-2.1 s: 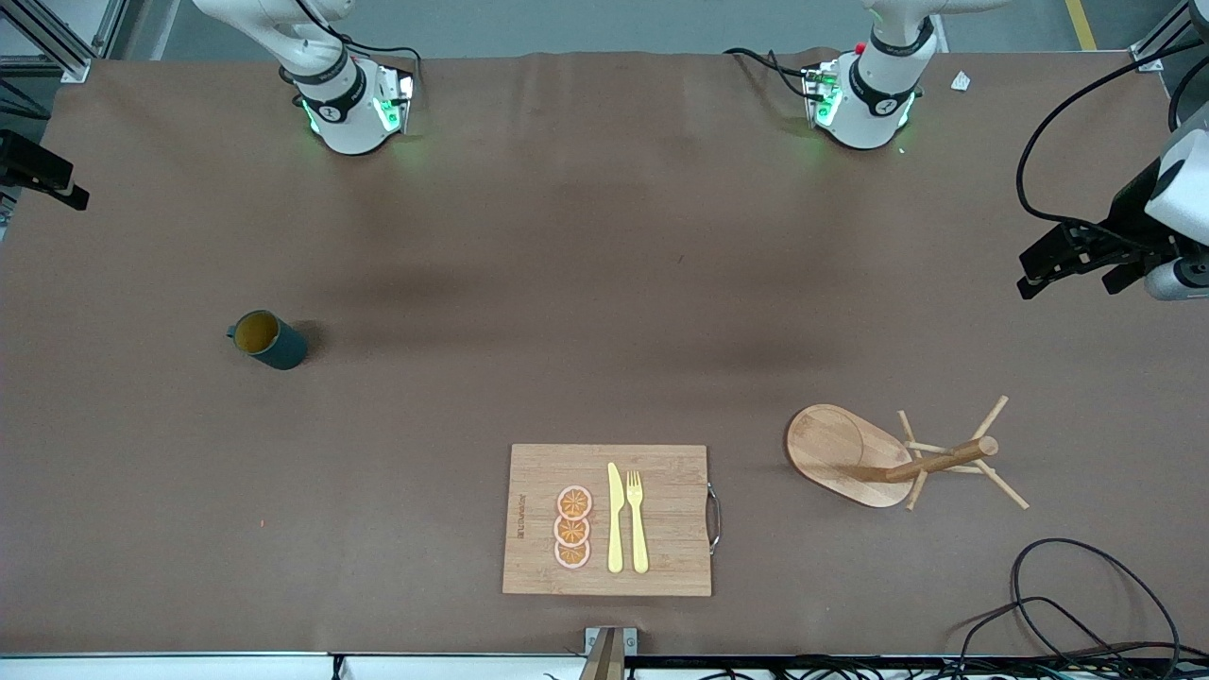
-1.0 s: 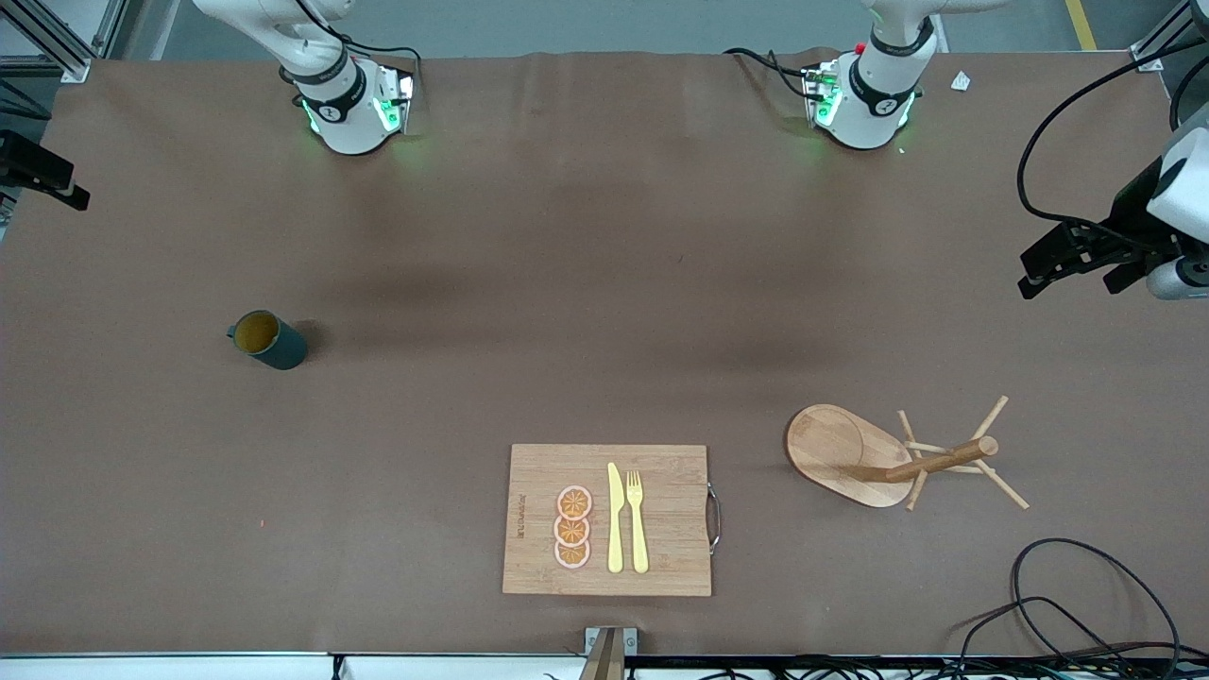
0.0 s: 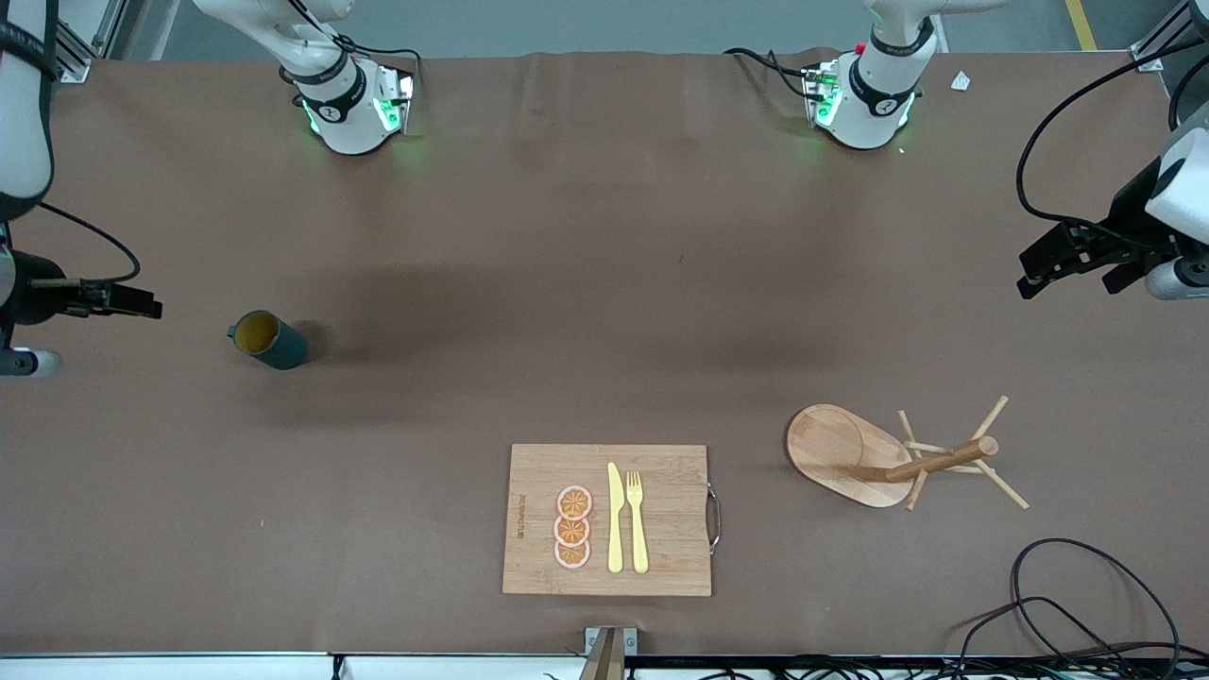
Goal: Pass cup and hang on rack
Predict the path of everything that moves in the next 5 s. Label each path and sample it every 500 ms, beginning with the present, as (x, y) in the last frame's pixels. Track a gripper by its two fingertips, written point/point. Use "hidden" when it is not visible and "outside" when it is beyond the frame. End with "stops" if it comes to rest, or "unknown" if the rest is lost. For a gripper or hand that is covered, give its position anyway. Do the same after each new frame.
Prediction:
dark teal cup: (268, 340) (268, 340) (269, 340) (271, 340) (277, 337) (317, 330) (417, 317) (531, 313) (597, 309) (624, 301) (628, 298)
robot's left gripper: (1026, 292)/(1104, 287) (1025, 292)/(1104, 287) (1026, 293)/(1104, 287) (1025, 292)/(1104, 287) (1025, 292)/(1104, 287) (1025, 292)/(1103, 287) (1025, 290)/(1103, 284) (1024, 288)/(1101, 282) (1024, 285)/(1113, 279) (996, 275)/(1080, 271) (923, 270)/(997, 246)
robot's right gripper: (89, 309)/(156, 311) (142, 336)/(200, 331) (179, 351)/(230, 332) (216, 344)/(258, 326) (244, 336)/(248, 334) (268, 335)/(270, 334) (390, 314)/(393, 314) (511, 307)/(514, 307) (574, 303)/(577, 303) (604, 290)/(607, 290) (605, 288)/(608, 289)

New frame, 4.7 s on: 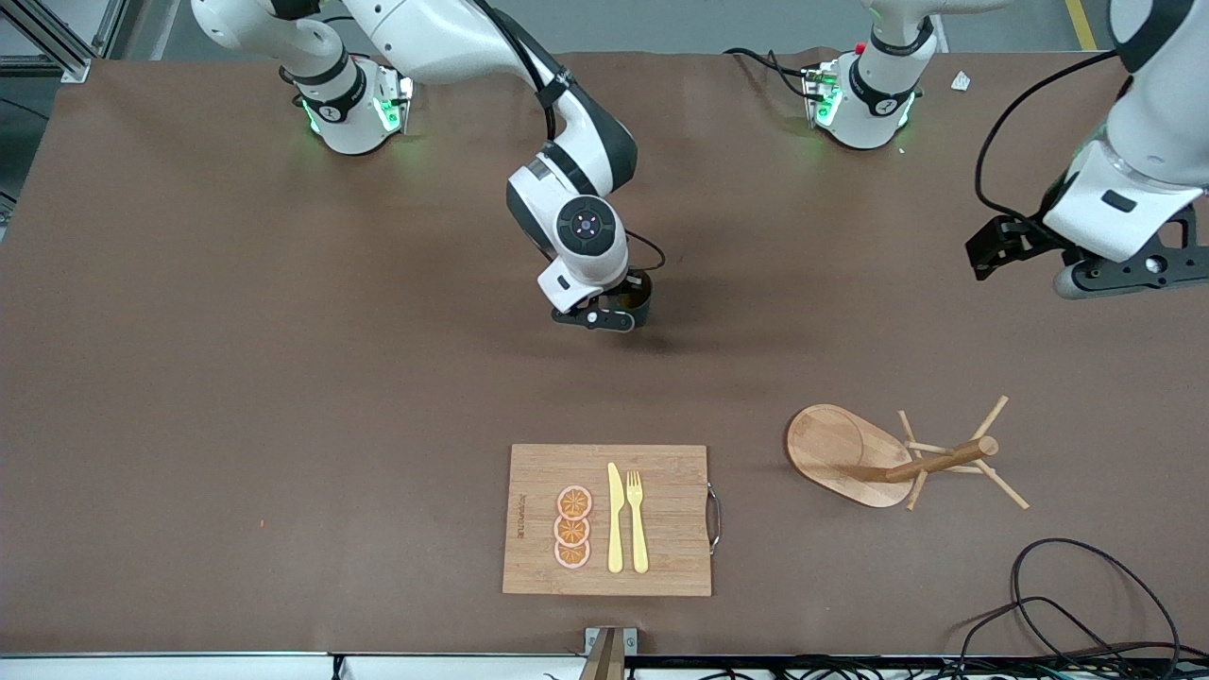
dark teal cup: (629, 298) (627, 298) (626, 297) (625, 297) (625, 297) (625, 297) (625, 297) (625, 297) (625, 298) (618, 309) (617, 343)
robot's left gripper: (980, 273)/(1061, 263) (896, 265)/(964, 236) (827, 252)/(888, 217) (758, 239)/(817, 202) (681, 234)/(734, 195) (593, 268)/(635, 231) (575, 296)/(608, 261) (587, 316)/(615, 281) (591, 316)/(614, 289) (594, 310)/(600, 302) (577, 335)/(584, 327)
robot's right gripper: (605, 289)/(608, 289) (605, 288)/(608, 289) (601, 289)/(613, 290) (565, 299)/(614, 305) (402, 330)/(462, 336) (228, 335)/(293, 337) (126, 304)/(195, 309) (61, 293)/(131, 299) (54, 291)/(127, 296) (64, 286)/(137, 291) (60, 274)/(133, 278)

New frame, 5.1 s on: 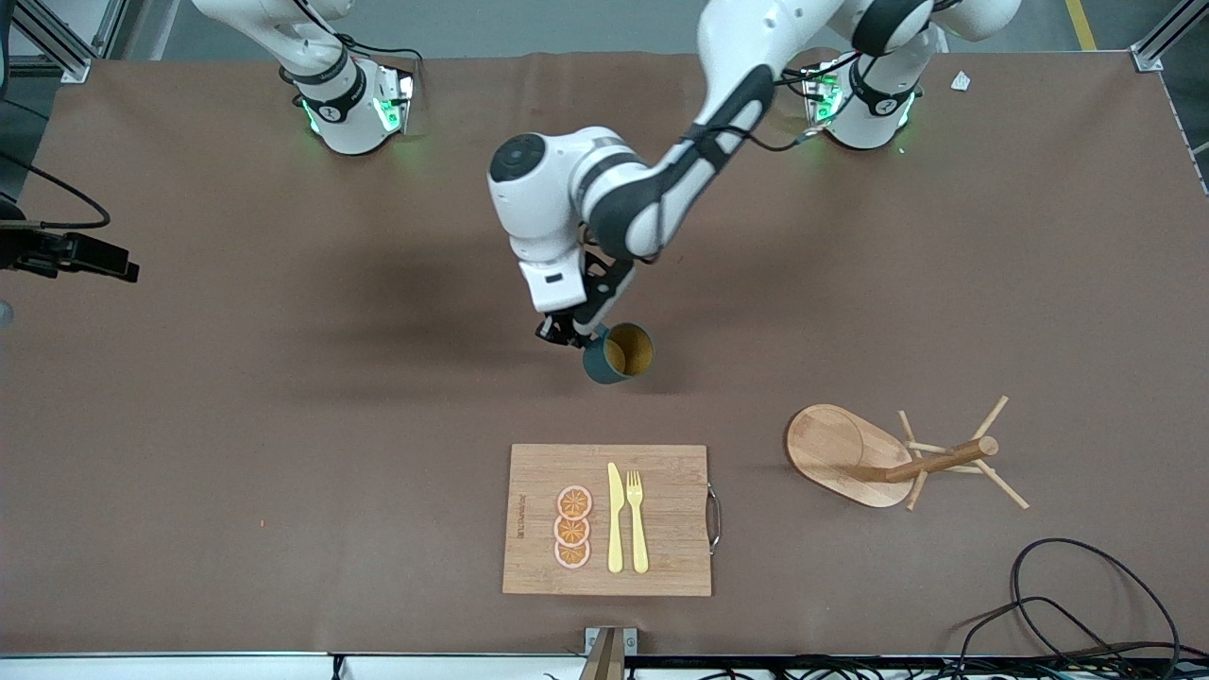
dark teal cup: (618, 353) (643, 399) (726, 442) (812, 440) (863, 443) (886, 450) (909, 457) stops
robot's left gripper: (577, 345)/(584, 336) (591, 379)/(596, 367) (682, 424)/(683, 408) (796, 422)/(797, 407) (853, 417)/(854, 403) (896, 421)/(895, 409) (911, 427)/(909, 416) (914, 431)/(912, 417) (943, 447)/(933, 397) (955, 367)/(985, 331) (1015, 331)/(1087, 328)
robot's right gripper: (59, 269)/(133, 273) (44, 232)/(120, 235) (33, 215)/(111, 219) (29, 202)/(108, 205) (30, 203)/(108, 204) (26, 198)/(105, 198) (22, 197)/(102, 197) stops

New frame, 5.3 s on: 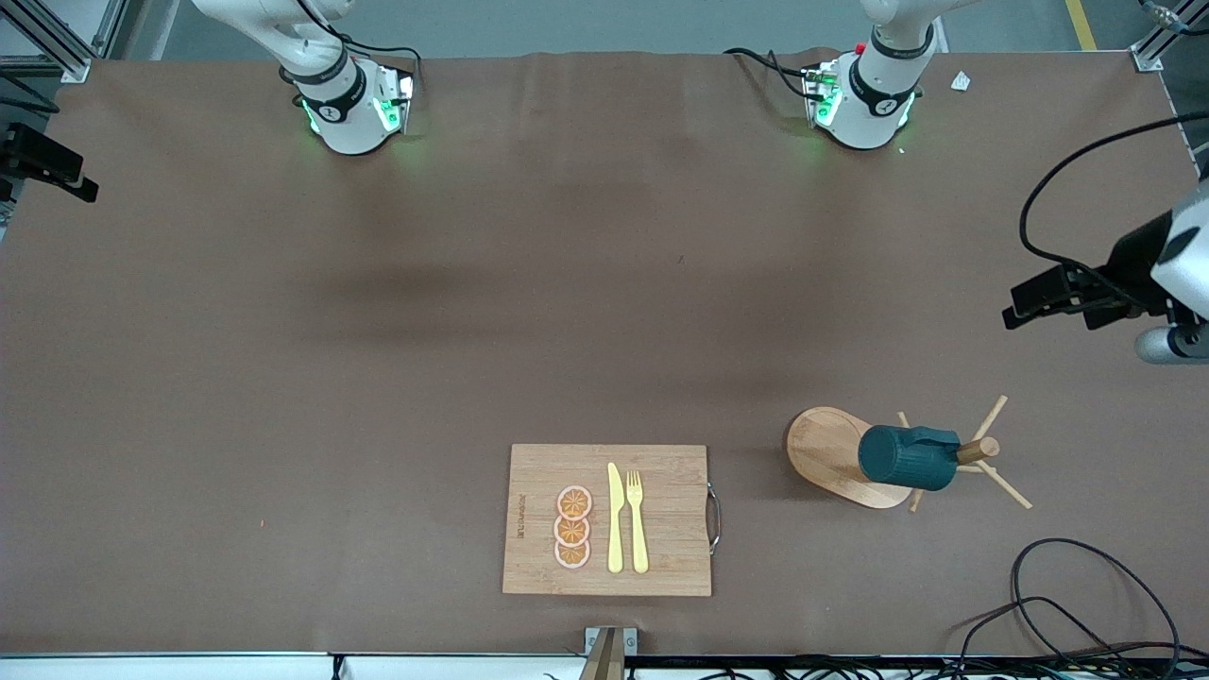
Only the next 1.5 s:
robot's left gripper: (1010, 321)/(1085, 320) (981, 281)/(1062, 275) (984, 254)/(1062, 244) (973, 237)/(1051, 229)

